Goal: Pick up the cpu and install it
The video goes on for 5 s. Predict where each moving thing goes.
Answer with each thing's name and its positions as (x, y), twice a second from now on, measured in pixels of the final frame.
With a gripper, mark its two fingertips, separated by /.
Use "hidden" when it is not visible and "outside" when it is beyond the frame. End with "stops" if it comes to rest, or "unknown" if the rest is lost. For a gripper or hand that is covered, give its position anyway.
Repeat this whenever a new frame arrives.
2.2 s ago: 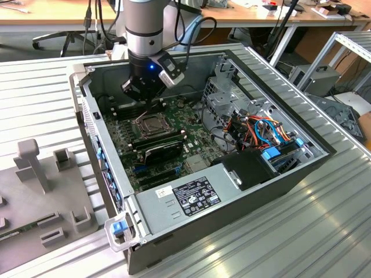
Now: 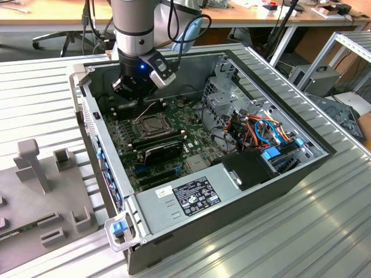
gripper: (140, 106)/(140, 106) (139, 104)/(139, 104) (140, 106)/(140, 106) (140, 105)/(139, 105) (141, 104)/(141, 104) (144, 104)/(143, 104) (144, 104)/(144, 104) (145, 105)/(145, 105) (145, 106)/(145, 106) (145, 107)/(145, 107) (148, 109)/(147, 109)

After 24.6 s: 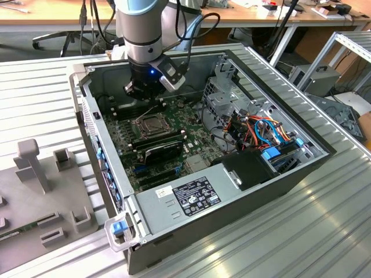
gripper: (152, 104)/(152, 104) (152, 102)/(152, 102) (152, 102)/(152, 102) (149, 102)/(149, 103) (148, 103)/(148, 103) (148, 103)/(147, 103) (148, 104)/(148, 104) (144, 105)/(144, 105) stops

